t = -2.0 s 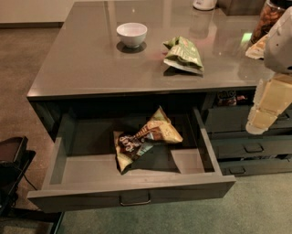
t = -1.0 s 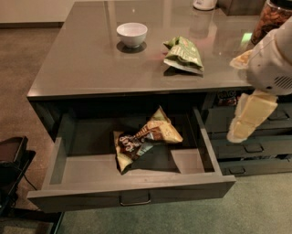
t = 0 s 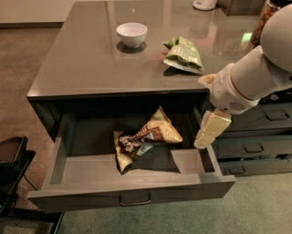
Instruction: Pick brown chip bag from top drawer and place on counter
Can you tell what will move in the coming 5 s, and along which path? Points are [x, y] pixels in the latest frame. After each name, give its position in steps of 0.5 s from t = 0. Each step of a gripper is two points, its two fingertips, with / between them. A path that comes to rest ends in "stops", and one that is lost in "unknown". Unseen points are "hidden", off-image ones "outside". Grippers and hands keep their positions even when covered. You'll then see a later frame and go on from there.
robot gripper: [199, 80]/[198, 146] [185, 89]/[189, 152] [172, 96]/[179, 157] [159, 102]/[167, 161] [149, 106]/[157, 163] [141, 108]/[151, 162] [135, 109]/[146, 162] [135, 111]/[148, 162] [136, 114]/[150, 162] [138, 119]/[151, 161] [141, 128]/[148, 154]

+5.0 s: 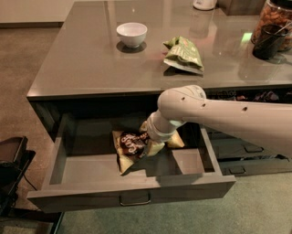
brown chip bag: [146, 141] [145, 142] [145, 142] [149, 145] [159, 143] [162, 131] [162, 112] [161, 100] [160, 89] [146, 77] [130, 62]
robot gripper: [141, 128]/[148, 154] [143, 135]/[146, 147] [144, 135]/[146, 146] [150, 138]/[153, 149] [160, 138]/[162, 149] [162, 125]/[165, 137] [161, 106]/[164, 117] [160, 95]/[163, 106] [159, 83]/[162, 94] [145, 72]/[148, 82] [130, 58]/[132, 67]

